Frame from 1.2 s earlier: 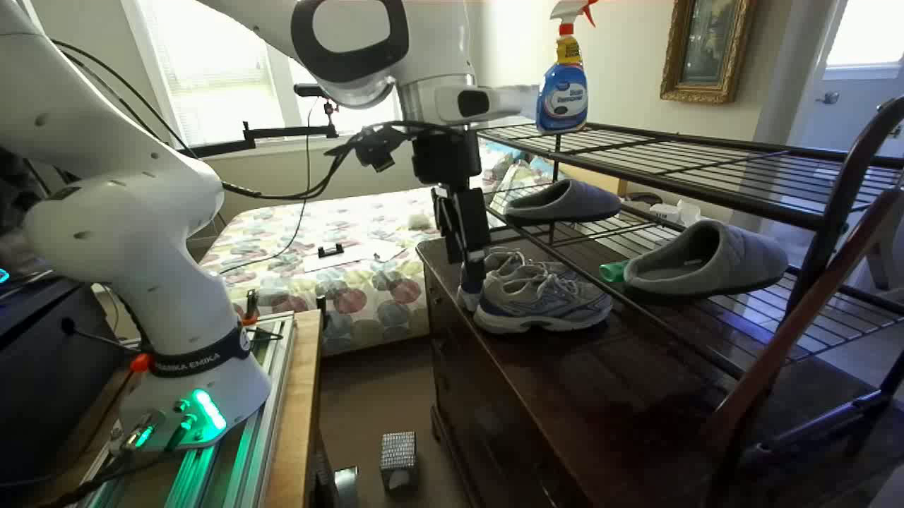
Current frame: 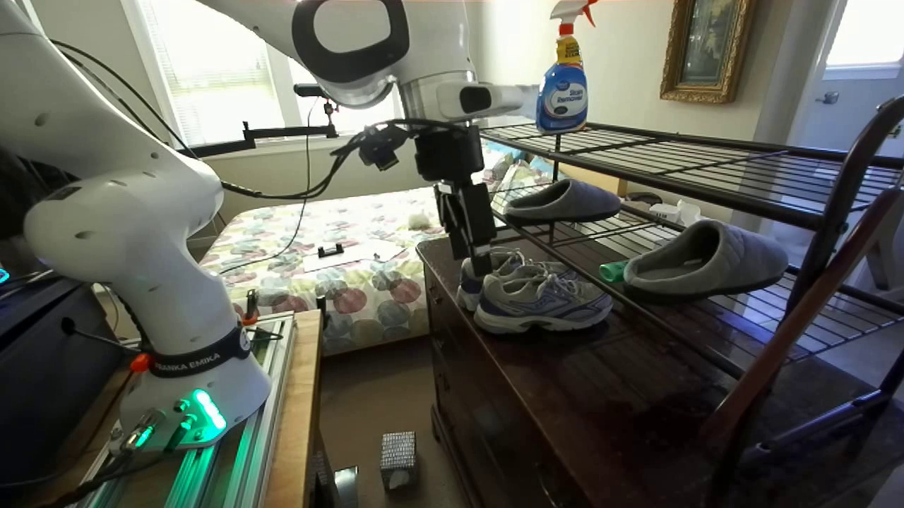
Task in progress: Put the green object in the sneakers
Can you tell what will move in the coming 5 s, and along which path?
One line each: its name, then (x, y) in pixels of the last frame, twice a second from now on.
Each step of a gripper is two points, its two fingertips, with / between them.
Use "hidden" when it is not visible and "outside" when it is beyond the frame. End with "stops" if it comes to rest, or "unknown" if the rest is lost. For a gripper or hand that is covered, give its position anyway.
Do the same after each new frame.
green cylindrical object: (623, 270) (623, 270) (623, 270) (623, 270) (623, 270) (623, 270) (624, 269) (626, 268) (620, 268) (573, 266) (510, 263)
gripper: (482, 274)/(462, 259) (531, 217)/(503, 207) (552, 231)/(517, 222) (560, 243)/(526, 229) (594, 251)/(560, 235) (619, 282)/(587, 259) (635, 283)/(608, 260) (627, 283)/(611, 271) (628, 285)/(611, 273) (560, 281)/(539, 271) (502, 274)/(479, 268)

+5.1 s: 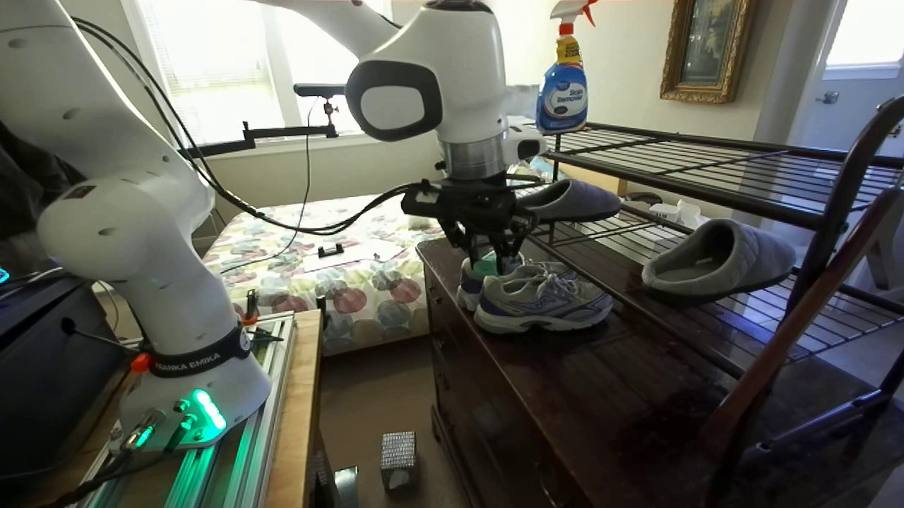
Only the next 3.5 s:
green cylindrical object: (493, 262) (498, 263) (503, 264) (503, 265) (503, 267) (503, 265) (505, 275) (506, 282)
gripper: (500, 273)/(477, 268) (516, 264)/(493, 264) (515, 268)/(492, 270) (522, 262)/(499, 268) (516, 265)/(495, 274) (516, 261)/(497, 272) (516, 266)/(497, 276) (526, 259)/(487, 278)

